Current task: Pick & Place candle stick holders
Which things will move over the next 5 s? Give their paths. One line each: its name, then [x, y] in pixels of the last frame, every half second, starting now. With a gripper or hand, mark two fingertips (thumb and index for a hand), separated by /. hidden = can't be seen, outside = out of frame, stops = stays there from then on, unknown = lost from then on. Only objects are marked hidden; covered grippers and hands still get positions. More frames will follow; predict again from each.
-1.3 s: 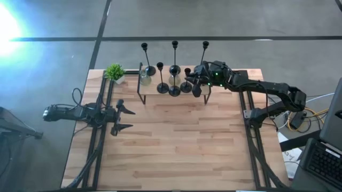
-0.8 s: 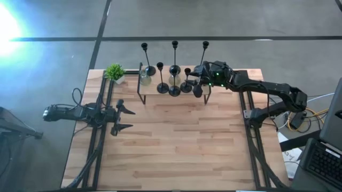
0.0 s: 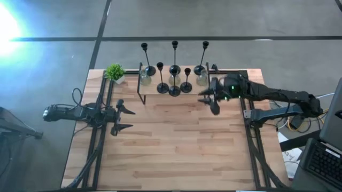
human hand: outside outside outside outside outside outside outside [18, 58]/[27, 61] [49, 29]/[55, 31] [81, 21]/[87, 26] outside
robot's right gripper: [198, 98]/[198, 93] [205, 113]/[205, 113] [213, 113]/[213, 113] [216, 111]/[216, 111] [216, 108]/[216, 108] stops

